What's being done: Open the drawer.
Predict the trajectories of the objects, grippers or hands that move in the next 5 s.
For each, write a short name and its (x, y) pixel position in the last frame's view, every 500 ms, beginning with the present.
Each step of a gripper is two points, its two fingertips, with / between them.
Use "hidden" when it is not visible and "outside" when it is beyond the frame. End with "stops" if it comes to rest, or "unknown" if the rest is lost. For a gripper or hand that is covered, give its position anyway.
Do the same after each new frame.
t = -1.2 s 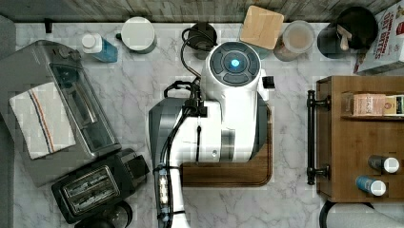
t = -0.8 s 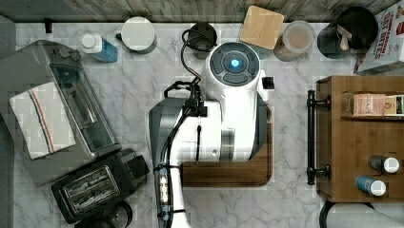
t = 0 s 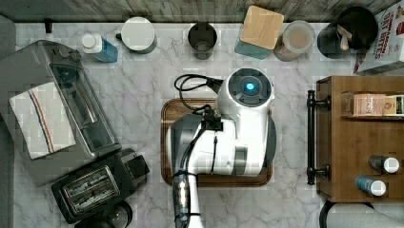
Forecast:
wooden drawer with black handle: (362, 139) (362, 139) (362, 139) (362, 139) (362, 139) (362, 139) (362, 139) (358, 139) (343, 139) (329, 139) (308, 139)
gripper: (242, 126)/(211, 121) (284, 116)/(254, 112) (325, 118)/(294, 113) (331, 118)/(300, 115) (328, 120)/(298, 118) (319, 126)/(292, 125) (316, 129)/(289, 127) (313, 130)/(287, 132) (307, 129)/(282, 128) (284, 128)/(259, 128) (259, 126)/(234, 123)

